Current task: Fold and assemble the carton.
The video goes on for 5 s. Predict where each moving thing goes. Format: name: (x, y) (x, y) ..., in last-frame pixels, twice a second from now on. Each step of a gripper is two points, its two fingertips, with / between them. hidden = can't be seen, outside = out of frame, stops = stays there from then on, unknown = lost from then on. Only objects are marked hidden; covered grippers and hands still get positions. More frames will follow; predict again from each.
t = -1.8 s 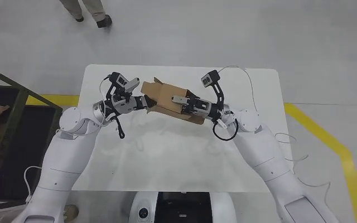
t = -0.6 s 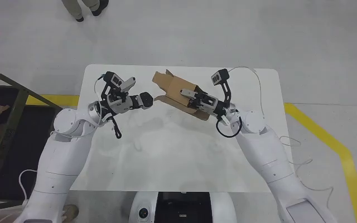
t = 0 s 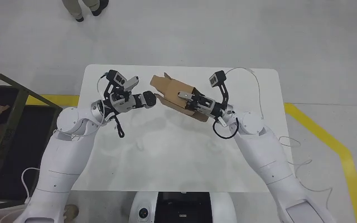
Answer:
brown cardboard carton: (178, 98) (174, 102) (172, 104) (167, 112) (168, 110) (168, 108) (176, 103) stops
robot's left gripper: (156, 98)/(137, 78) (157, 97)/(139, 77) (156, 97)/(139, 75) (146, 85)/(126, 64) (153, 88)/(134, 67) (157, 96)/(139, 76) (146, 90)/(129, 71) (154, 97)/(135, 77) (157, 99)/(140, 78) (149, 100)/(145, 88) (145, 101)/(150, 94)
robot's right gripper: (178, 93)/(178, 93) (171, 100)/(171, 100) (170, 100)/(170, 101) (168, 109)/(168, 109) (166, 107)/(166, 107) (168, 105)/(168, 105) (176, 99)/(176, 99) (172, 101)/(172, 102) (172, 102)/(172, 102) (174, 102)/(174, 102) (175, 103)/(175, 103)

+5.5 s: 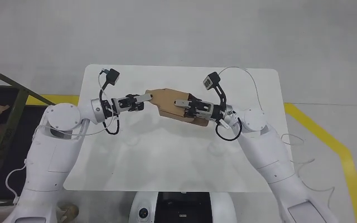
brown cardboard carton: (177, 106) (178, 106) (178, 106) (179, 107) (180, 107) (181, 107) (182, 107) (185, 108) (187, 109) stops
robot's left gripper: (143, 102)/(152, 96) (146, 105)/(155, 98) (148, 108)/(157, 101) (152, 110)/(162, 103) (154, 109)/(164, 102) (157, 110)/(167, 104) (148, 105)/(157, 98) (148, 95)/(150, 91) (144, 94)/(149, 92) (142, 93)/(146, 106) (141, 91)/(146, 106)

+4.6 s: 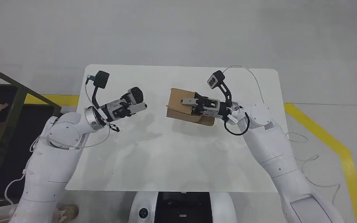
brown cardboard carton: (189, 106) (189, 108) (192, 110) (190, 111) (189, 110) (185, 112) (182, 112) (182, 112) (182, 112) (176, 109) (162, 101)
robot's left gripper: (142, 92)/(146, 107) (141, 89)/(146, 107) (151, 88)/(157, 121) (151, 86)/(159, 120) (157, 96)/(165, 133) (165, 98)/(170, 135) (166, 95)/(170, 132) (168, 97)/(172, 128) (169, 100)/(172, 125) (163, 98)/(167, 122) (145, 90)/(153, 114)
robot's right gripper: (181, 101)/(181, 101) (181, 101)/(181, 102) (184, 105)/(184, 105) (182, 105)/(182, 105) (180, 105)/(180, 105) (175, 108)/(175, 108) (172, 109)/(172, 109) (171, 108)/(171, 109) (171, 107)/(170, 110) (178, 96)/(176, 103) (183, 92)/(182, 96)

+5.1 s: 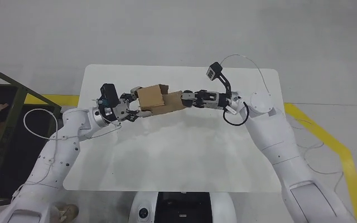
brown cardboard carton: (159, 100) (153, 110) (146, 120) (134, 123) (130, 122) stops
robot's left gripper: (143, 88)/(152, 114) (149, 95)/(155, 112) (125, 81)/(142, 112) (111, 77)/(132, 107) (95, 80)/(120, 108) (85, 78)/(113, 103) (61, 78)/(94, 100) stops
robot's right gripper: (181, 96)/(181, 97) (174, 111)/(174, 111) (170, 119)/(170, 119) (162, 128)/(163, 130) (149, 120)/(157, 127) (149, 115)/(157, 125) (129, 113)/(139, 120) (127, 111)/(137, 118) (123, 114)/(133, 121) (124, 119)/(136, 123) (129, 125)/(141, 130)

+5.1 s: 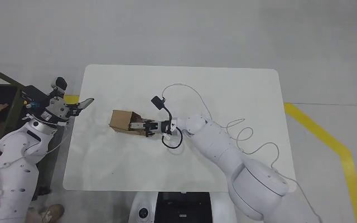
brown cardboard carton: (130, 123) (134, 121) (139, 118) (140, 119) (140, 122) (138, 122) (137, 123) (137, 123) (141, 117) (144, 113) (147, 112)
robot's right gripper: (131, 125)/(143, 130) (140, 121)/(152, 128) (146, 108)/(157, 115) (138, 109)/(147, 116) (132, 115)/(141, 121) (130, 132)/(142, 120) (130, 139)/(141, 119) (136, 138)/(141, 127) (140, 126)/(140, 125) (144, 119)/(144, 119) (148, 122)/(148, 122)

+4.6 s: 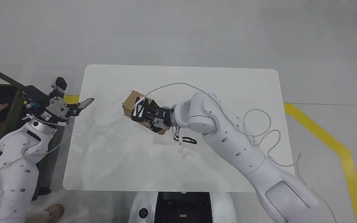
brown cardboard carton: (144, 112) (147, 112) (149, 113) (148, 113) (148, 114) (147, 115) (146, 119) (146, 120) (144, 117) (139, 109) (135, 101)
robot's left gripper: (61, 78)/(94, 100) (61, 78)/(94, 100) (67, 78)/(99, 103) (104, 86)/(121, 123) (117, 92)/(129, 130) (126, 102)/(133, 139) (131, 104)/(136, 141) (133, 105)/(137, 141) (138, 114)/(140, 130) (126, 104)/(130, 120) (118, 93)/(124, 108)
robot's right gripper: (145, 122)/(145, 122) (148, 122)/(148, 122) (151, 121)/(151, 120) (156, 118)/(156, 117) (157, 119)/(157, 118) (155, 125)/(154, 125) (156, 128)/(156, 128) (156, 129)/(156, 129) (157, 127)/(156, 127) (162, 129)/(156, 95) (156, 135)/(152, 108)

